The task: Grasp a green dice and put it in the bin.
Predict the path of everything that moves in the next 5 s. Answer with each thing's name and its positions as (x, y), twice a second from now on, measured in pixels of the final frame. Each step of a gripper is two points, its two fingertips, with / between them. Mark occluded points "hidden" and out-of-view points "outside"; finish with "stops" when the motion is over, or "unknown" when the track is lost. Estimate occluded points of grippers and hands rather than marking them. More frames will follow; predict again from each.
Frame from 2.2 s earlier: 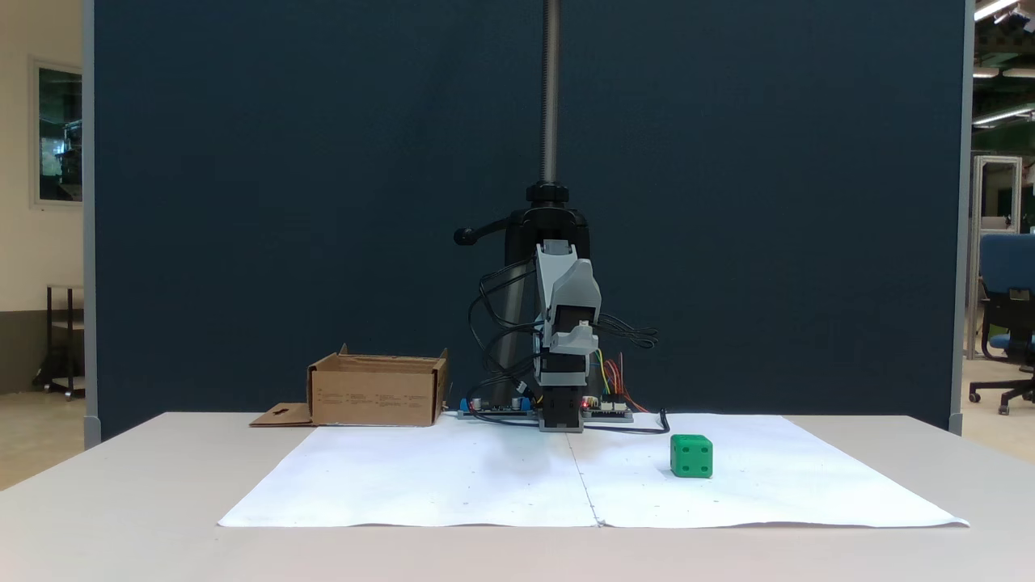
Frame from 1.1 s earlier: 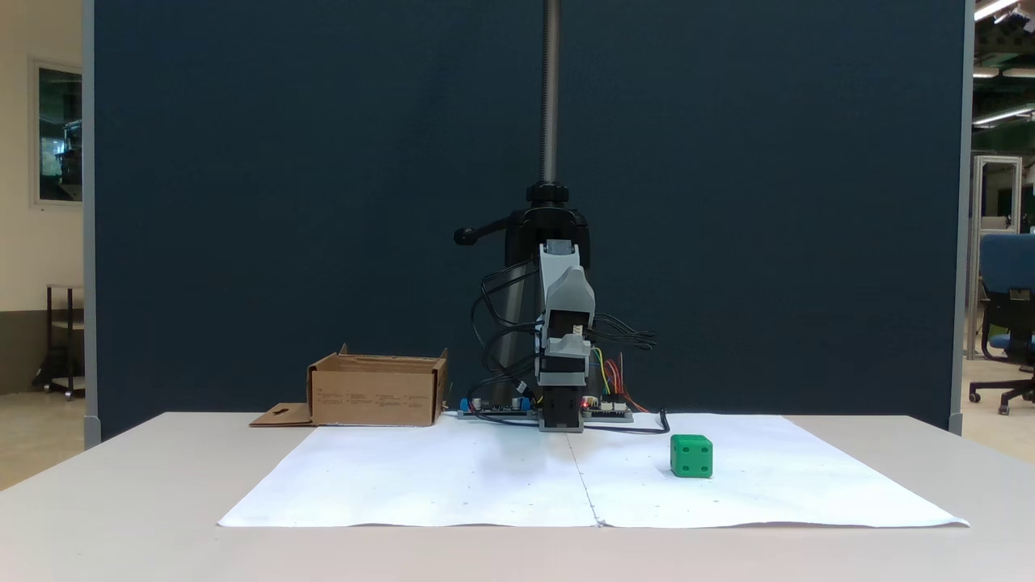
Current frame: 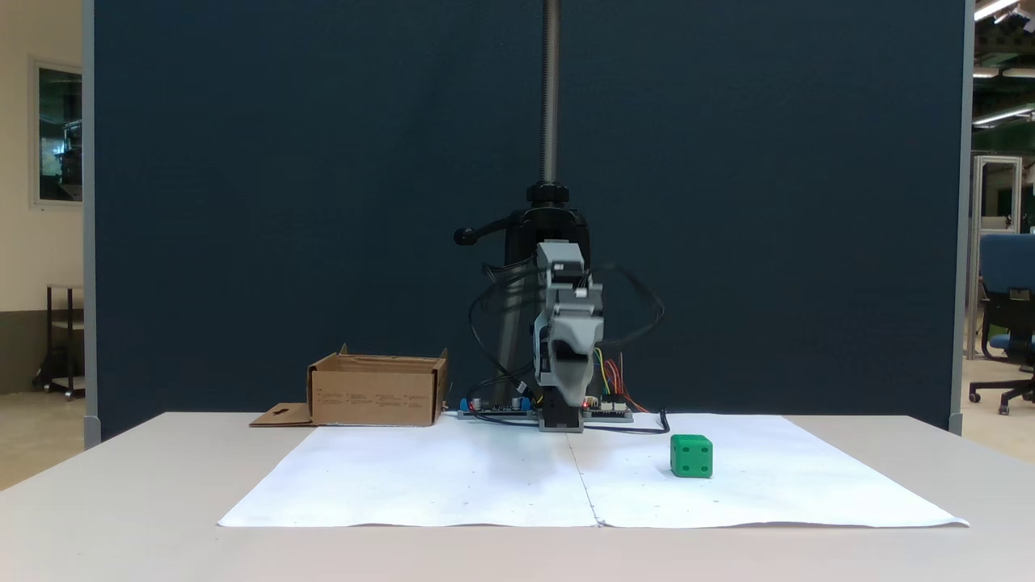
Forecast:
gripper: (595, 326)/(589, 369) (629, 322)/(625, 348) (658, 364)/(655, 366) (675, 402)/(669, 395) (701, 415)/(695, 411) (715, 437)/(708, 430) (716, 461)/(709, 449) (714, 477)/(707, 462) (719, 481)/(712, 466) (720, 487)/(713, 473) (719, 488)/(713, 477)

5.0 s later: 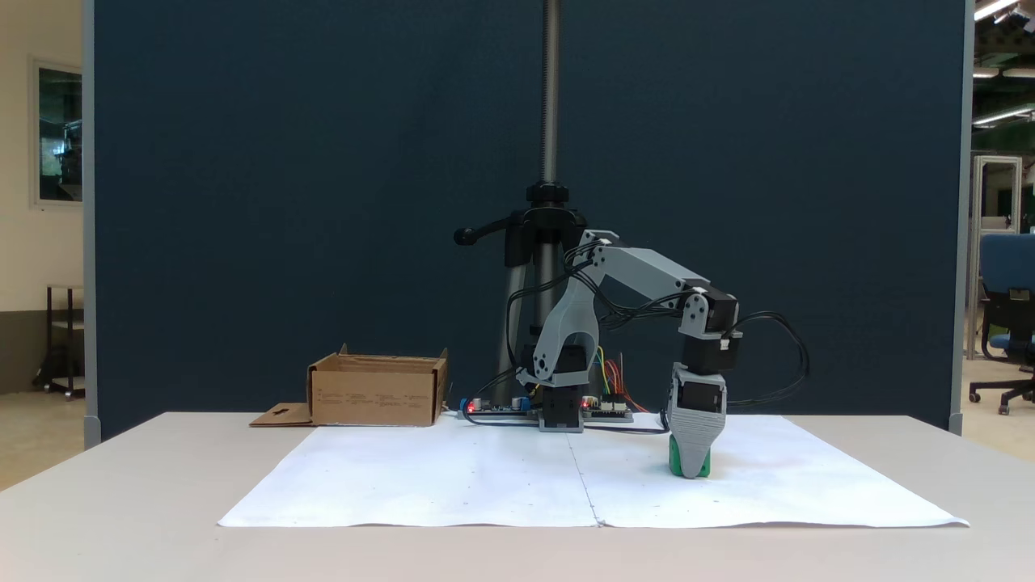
green dice: (689, 456) (682, 451) (675, 446) (632, 414) (532, 352) (420, 331) (382, 327) (382, 344) (377, 357) hidden hidden
gripper: (719, 488)/(713, 477) (717, 489)/(712, 478) (714, 487)/(711, 479) (653, 438)/(661, 436) (492, 353)/(513, 363) (374, 322)/(395, 337) (336, 312)/(356, 325) (342, 348)/(361, 357) (325, 336)/(359, 354) (309, 314)/(342, 336) (279, 223)/(306, 263)

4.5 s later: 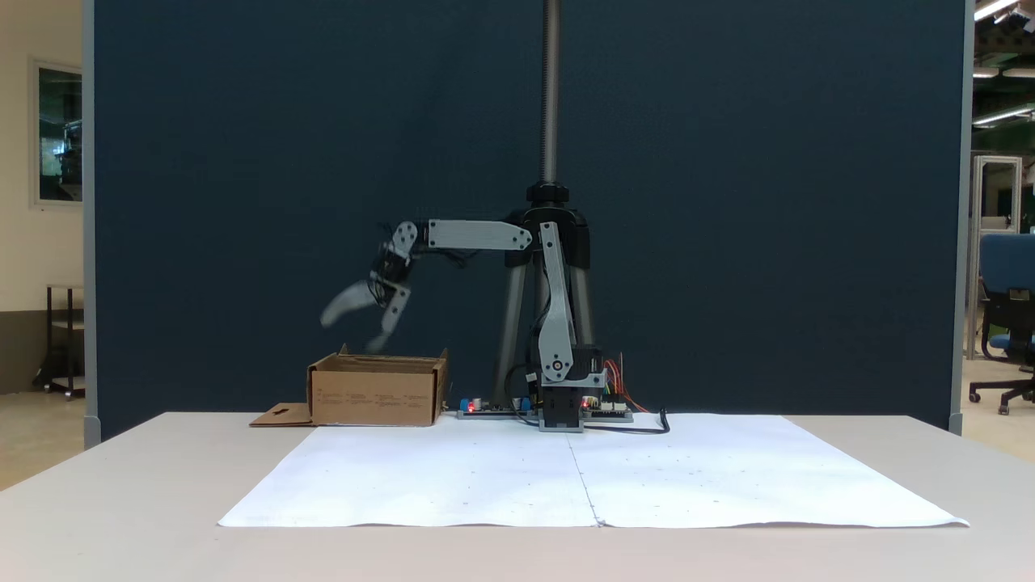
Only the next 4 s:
gripper: (309, 314)/(342, 336) (279, 223)/(306, 263) (380, 205)/(404, 257) (560, 248)/(563, 299) (593, 309)/(592, 354) (584, 356)/(582, 400) (579, 346)/(576, 396) (577, 287)/(576, 340) (576, 268)/(576, 320)

